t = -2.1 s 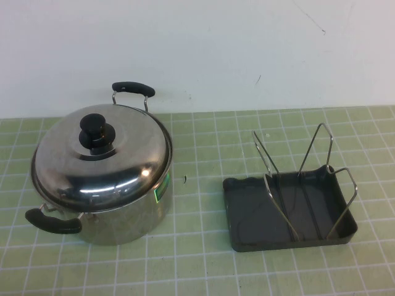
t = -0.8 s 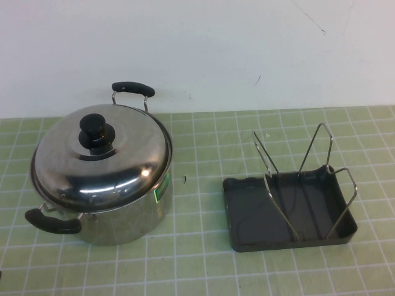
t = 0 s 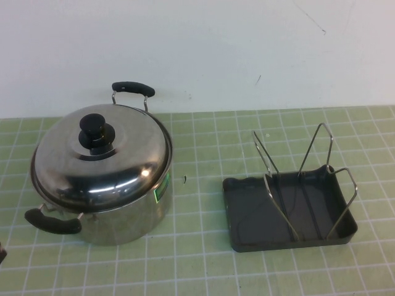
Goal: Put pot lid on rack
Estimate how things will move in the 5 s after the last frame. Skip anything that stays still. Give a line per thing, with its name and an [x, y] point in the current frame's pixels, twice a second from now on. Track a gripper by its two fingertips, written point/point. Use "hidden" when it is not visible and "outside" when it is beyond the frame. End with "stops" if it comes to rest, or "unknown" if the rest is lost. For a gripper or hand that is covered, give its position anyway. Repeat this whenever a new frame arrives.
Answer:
steel pot lid with black knob: [101, 155] [101, 155] [101, 155] [101, 155] [101, 149] [159, 145] [193, 159] [222, 177] [225, 174] [227, 170] [233, 150]
robot's left gripper: outside [56, 105]/[100, 118] [77, 96]/[118, 102] [90, 120]/[118, 122] [89, 110]/[110, 112] [118, 78]/[135, 81] [158, 101]/[172, 109] [194, 123]/[207, 129] [196, 118]/[209, 122] [196, 118]/[209, 122] [193, 115]/[205, 118]
robot's right gripper: outside outside outside outside outside outside outside [393, 250]/[394, 250] [315, 195]/[317, 206] [292, 144]/[296, 158] [246, 133]/[247, 135]

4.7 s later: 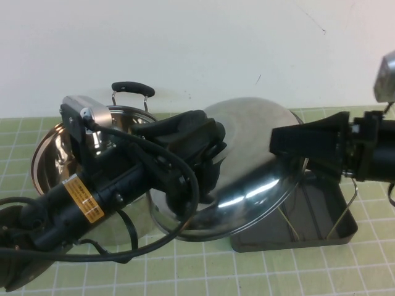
steel pot lid with black knob: [228, 169] [236, 137] [254, 101] [290, 106] [299, 124] [301, 143] [303, 161] [302, 165] stops
robot's left gripper: [196, 118]/[209, 122] [190, 113]/[204, 115] [157, 96]/[174, 104] [74, 116]/[75, 116] [85, 148]/[86, 148] [83, 151]/[83, 151] [0, 137]/[0, 137] [7, 228]/[7, 228] [65, 287]/[65, 287] [66, 289]/[67, 289] [69, 292]/[70, 292]
robot's right gripper: [270, 142]/[275, 152] [243, 128]/[244, 128] [249, 115]/[250, 114] [293, 134]/[295, 132] [278, 167]/[279, 165] [278, 165]/[286, 159] outside outside outside outside outside

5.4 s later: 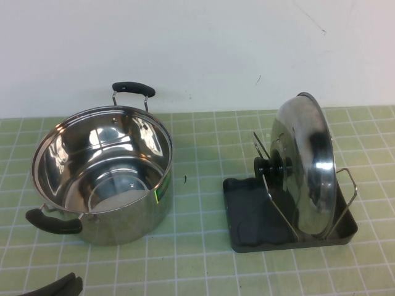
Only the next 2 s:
robot's left gripper: [70, 292]/[70, 292] [70, 292]/[70, 292] [59, 282]/[59, 282] outside outside

